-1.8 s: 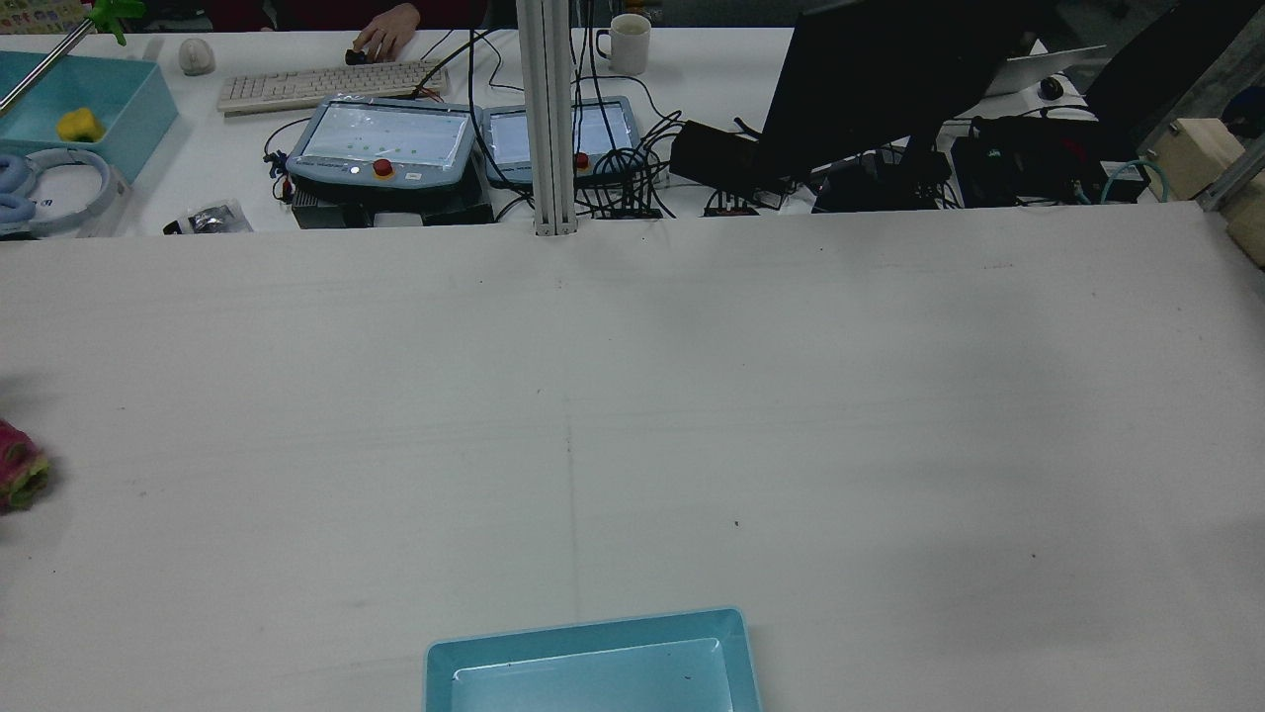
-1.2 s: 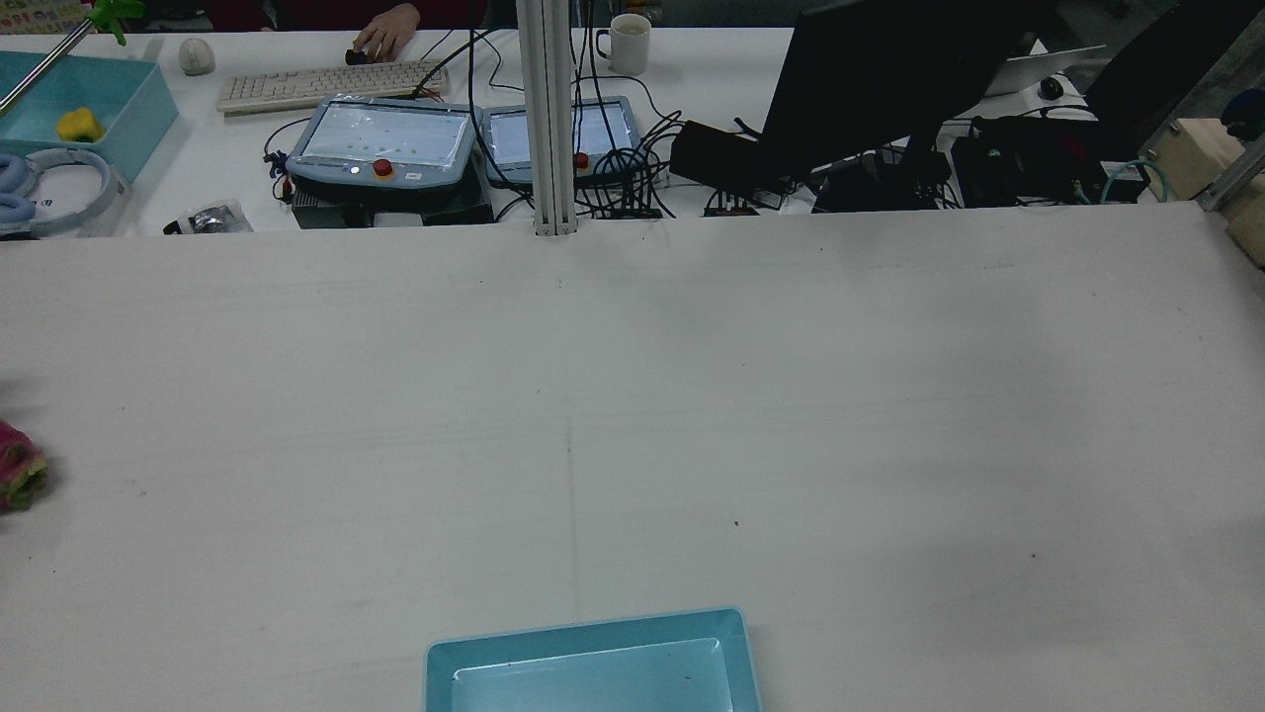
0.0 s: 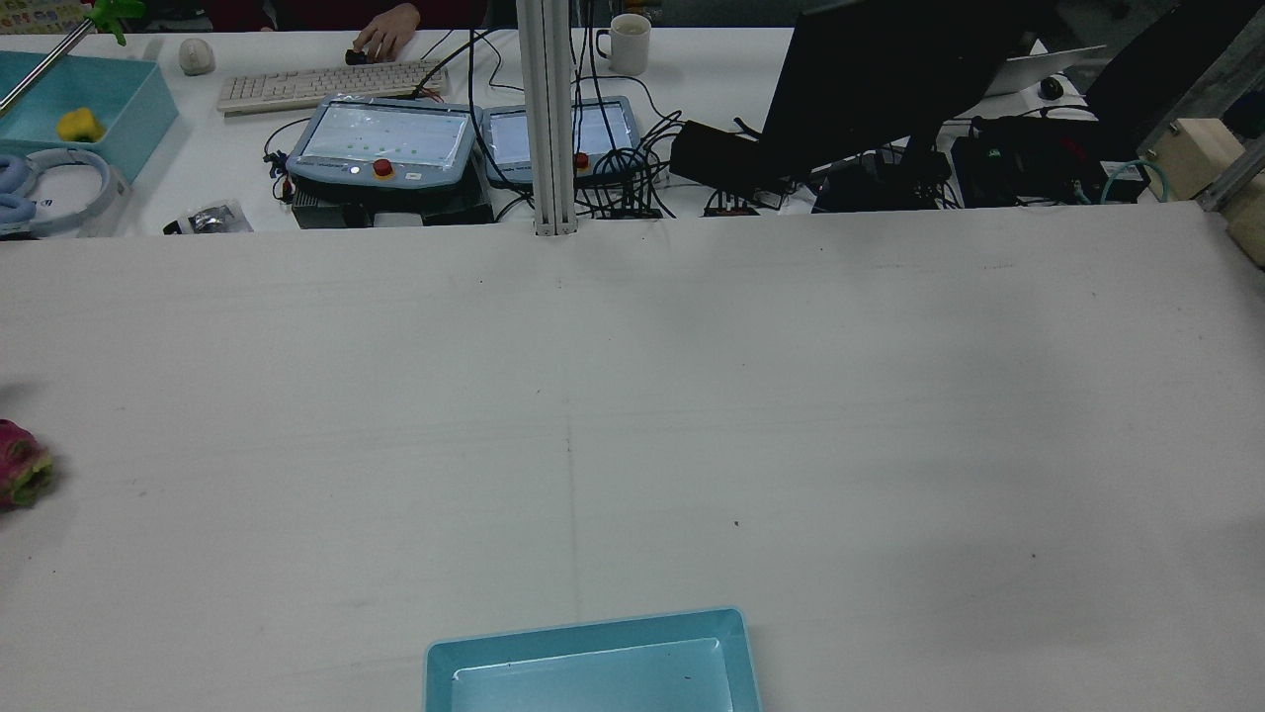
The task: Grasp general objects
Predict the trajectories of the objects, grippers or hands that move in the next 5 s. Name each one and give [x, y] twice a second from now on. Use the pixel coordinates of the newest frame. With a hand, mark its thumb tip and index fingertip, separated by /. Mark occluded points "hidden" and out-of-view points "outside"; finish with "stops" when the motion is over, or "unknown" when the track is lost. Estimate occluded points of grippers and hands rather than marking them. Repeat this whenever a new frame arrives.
pink dragon fruit: [12, 463] [16, 457] [34, 421] [47, 442] [94, 548] stops
white five-fingered robot hand: outside outside [11, 438]/[31, 315] [4, 385]/[41, 309] [20, 348]/[39, 309] outside outside outside outside outside outside

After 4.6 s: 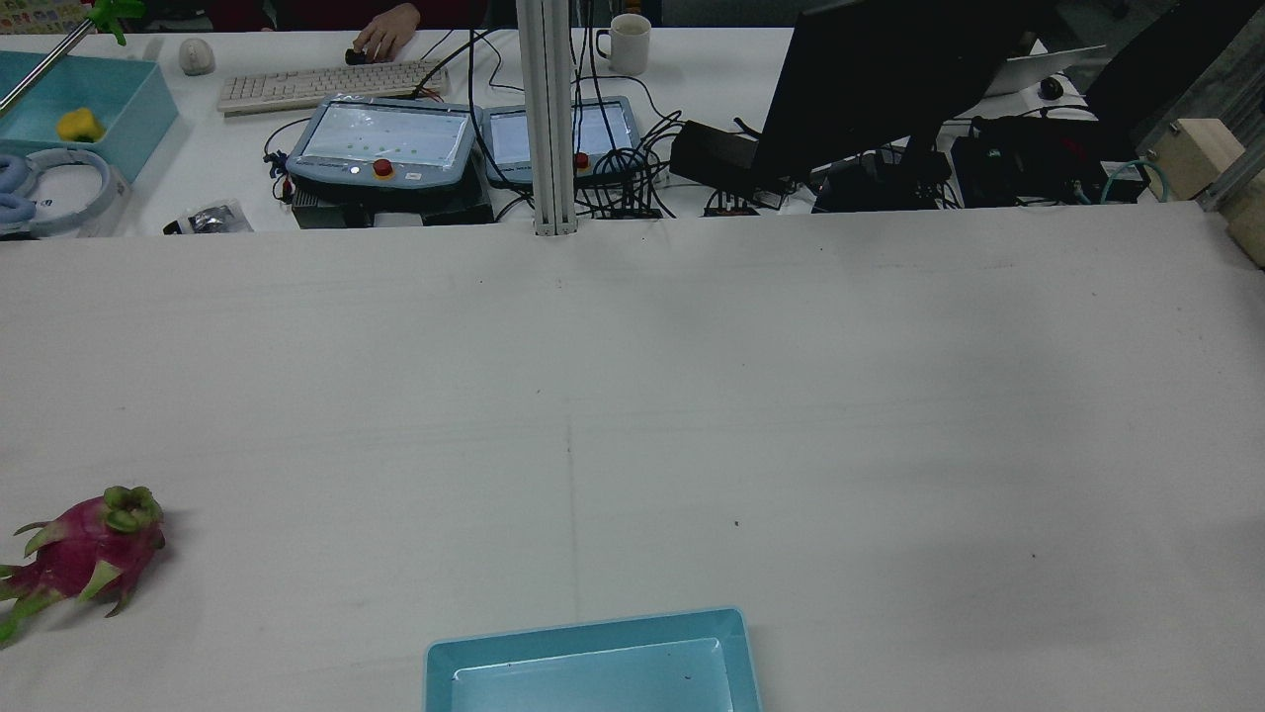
robot's left hand: outside outside outside outside outside outside outside outside outside outside [47, 192]

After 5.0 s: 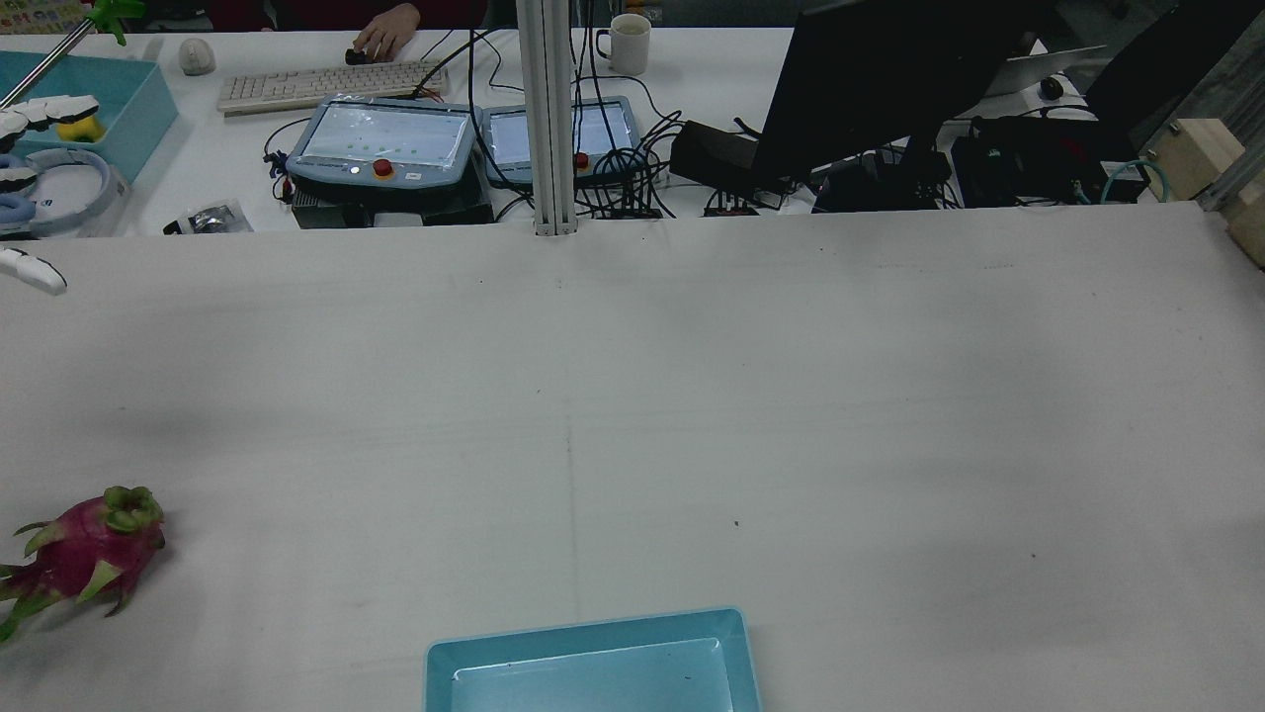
white five-fingered robot hand: [61, 287]/[95, 105] [0, 396]/[61, 234] [0, 459]/[59, 312] [0, 467]/[14, 312] outside [0, 534]/[20, 388] outside outside outside outside outside

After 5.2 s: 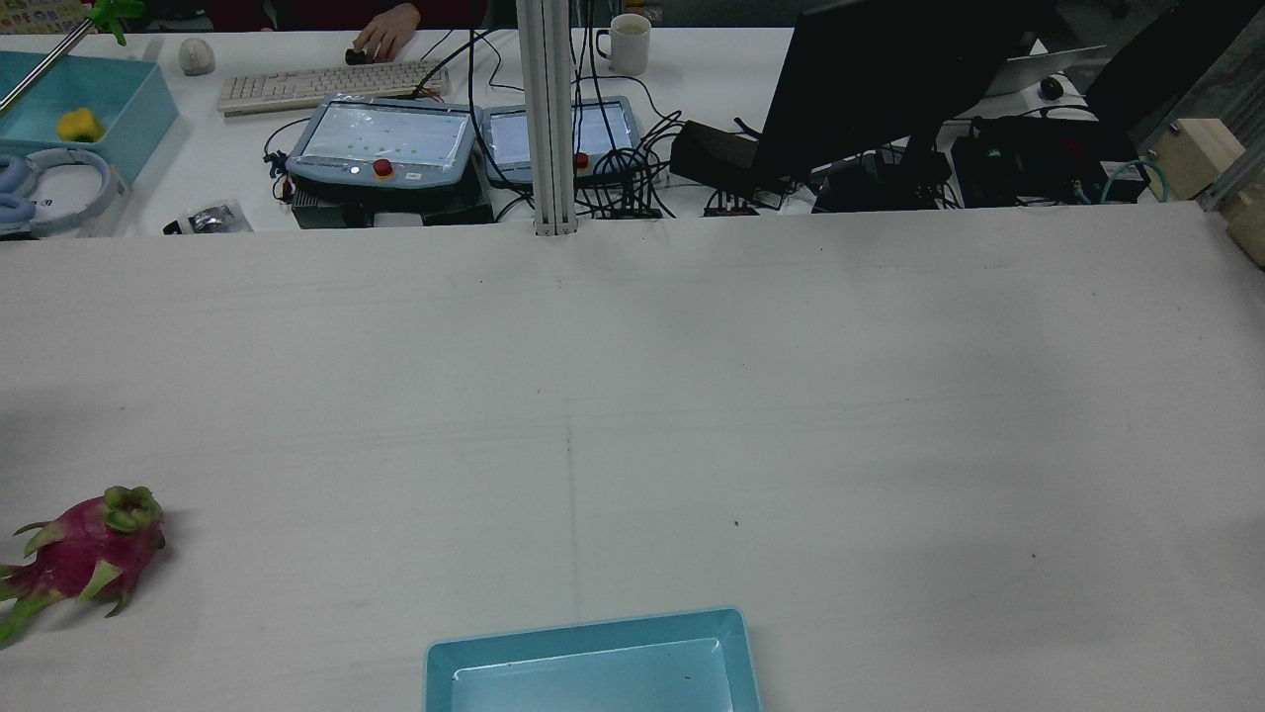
white five-fingered robot hand: outside outside outside outside outside [0, 436]/[21, 277] [0, 547]/[29, 392] [9, 576]/[48, 416] [28, 590]/[106, 422] [49, 602]/[160, 427] [73, 581]/[150, 425]

